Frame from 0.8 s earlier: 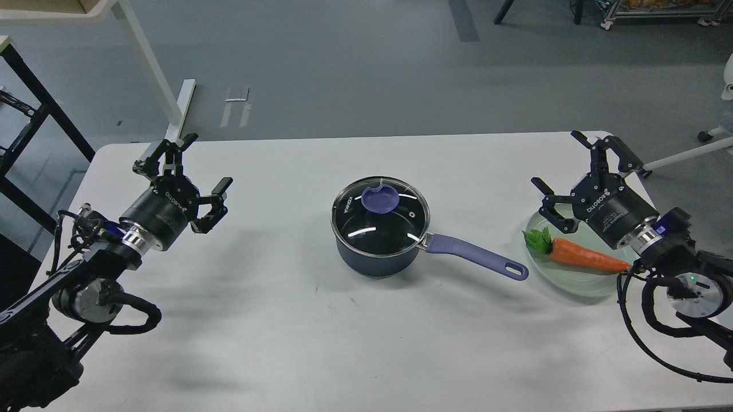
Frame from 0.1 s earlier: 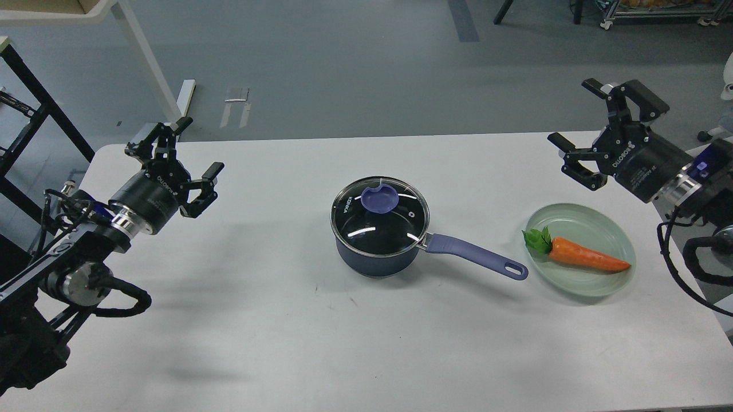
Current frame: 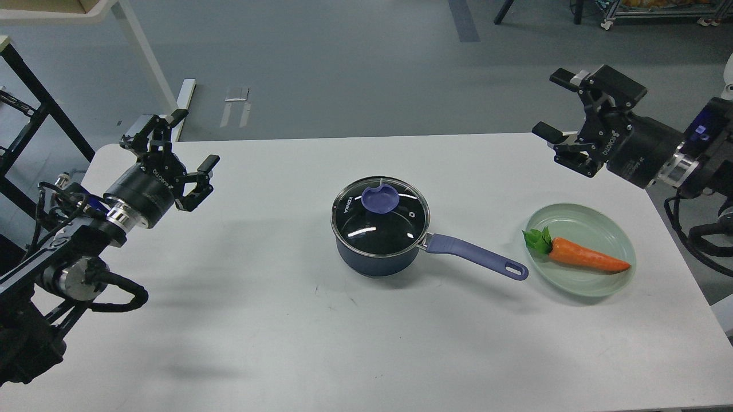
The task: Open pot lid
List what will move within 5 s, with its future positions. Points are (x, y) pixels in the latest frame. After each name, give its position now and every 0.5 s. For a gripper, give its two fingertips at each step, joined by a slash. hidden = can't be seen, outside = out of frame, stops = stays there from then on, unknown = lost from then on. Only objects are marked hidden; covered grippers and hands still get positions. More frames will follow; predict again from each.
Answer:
glass lid with blue knob: (380, 215) (380, 215) (380, 215) (380, 215) (379, 214) (378, 215) (375, 217) (372, 218) (370, 219) (358, 199) (255, 207)
robot's left gripper: (183, 110)/(213, 152) (176, 94)/(210, 136) (181, 94)/(214, 136) (184, 93)/(218, 135) (210, 87)/(233, 129) (352, 132)/(324, 119) (397, 186)/(374, 145) (390, 212)/(368, 173) (388, 212)/(376, 193) (383, 192)/(376, 179) (267, 182)/(258, 169)
robot's right gripper: (553, 75)/(537, 124) (480, 233)/(505, 207) (474, 272)/(489, 238) (472, 271)/(479, 253) (474, 264)/(479, 251) (477, 266)/(483, 253) (469, 268)/(474, 255) stops

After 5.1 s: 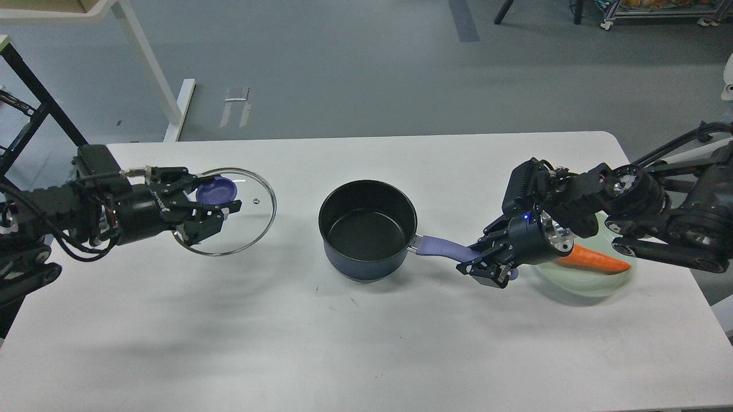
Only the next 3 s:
glass lid with blue knob: (225, 211) (192, 256) (185, 273) (189, 276) stops
robot's left gripper: (242, 193)/(232, 181) (199, 242)/(187, 230) (198, 263)/(181, 246) (203, 274)/(175, 247) (199, 235)/(166, 215) (185, 148)/(158, 161) (150, 70)/(157, 114)
robot's right gripper: (464, 270)/(469, 257) (464, 270)/(469, 256) (463, 269)/(468, 255) (463, 269)/(468, 255) (463, 271)/(470, 253) (457, 269)/(474, 233) (470, 82)/(492, 100)

